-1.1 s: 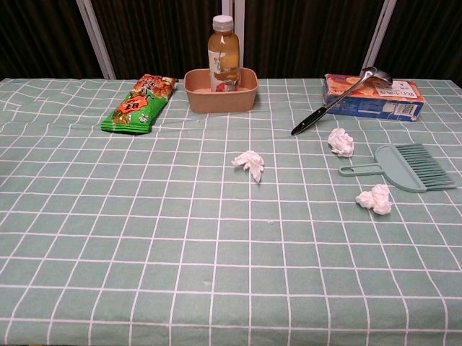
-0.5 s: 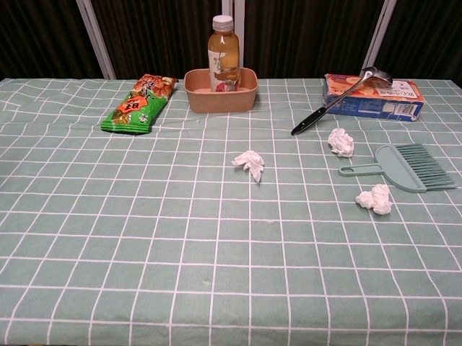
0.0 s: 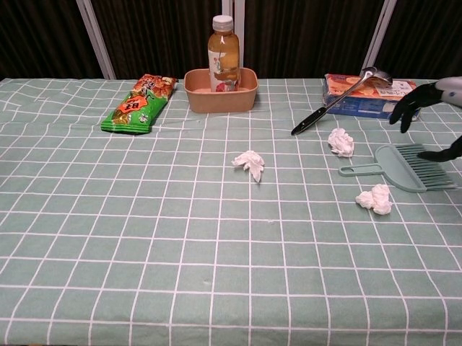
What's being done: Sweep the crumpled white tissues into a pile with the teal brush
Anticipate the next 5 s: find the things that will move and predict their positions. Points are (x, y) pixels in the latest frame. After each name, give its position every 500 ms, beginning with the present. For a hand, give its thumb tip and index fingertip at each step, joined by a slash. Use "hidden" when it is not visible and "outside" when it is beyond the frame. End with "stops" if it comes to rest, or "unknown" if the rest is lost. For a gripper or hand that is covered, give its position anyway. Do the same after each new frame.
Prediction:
teal brush: (401, 169) (401, 169) (401, 169) (418, 164) (446, 156) (407, 186) (313, 163) (266, 144) (303, 109) (354, 118) (307, 132)
crumpled white tissue with pointed ends: (249, 164) (249, 164) (249, 164) (249, 164) (249, 164) (249, 164) (247, 163) (239, 159) stops
crumpled white tissue ball: (375, 200) (375, 200) (375, 200) (375, 200) (375, 200) (364, 197) (311, 181) (259, 167) stops
crumpled white tissue ball: (341, 143) (341, 143) (341, 143) (341, 143) (341, 143) (341, 143) (341, 143) hidden (341, 143) (335, 144) (301, 151)
right robot hand: (419, 155)/(403, 131) (379, 168)/(372, 148) (366, 176)/(364, 160) (382, 166)/(382, 153) (414, 146)/(414, 136) (385, 151)/(386, 144) (291, 130)/(294, 125) (242, 112)/(247, 106) (282, 79)/(286, 73) (331, 92)/(331, 85) (288, 105)/(288, 98)

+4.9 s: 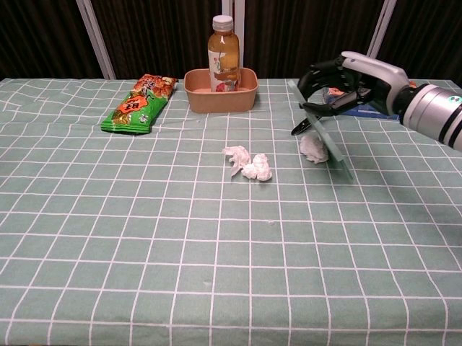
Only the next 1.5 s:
teal brush: (323, 133) (267, 128) (305, 126) (382, 133)
crumpled white tissue with pointed ends: (238, 159) (229, 159) (217, 160) (217, 160)
crumpled white tissue ball: (258, 168) (253, 172) (245, 178) (245, 178)
crumpled white tissue ball: (314, 148) (265, 159) (249, 160) (249, 160)
right robot hand: (303, 105)/(304, 98) (248, 99)/(248, 93) (282, 104)/(280, 96) (352, 121)/(348, 110)

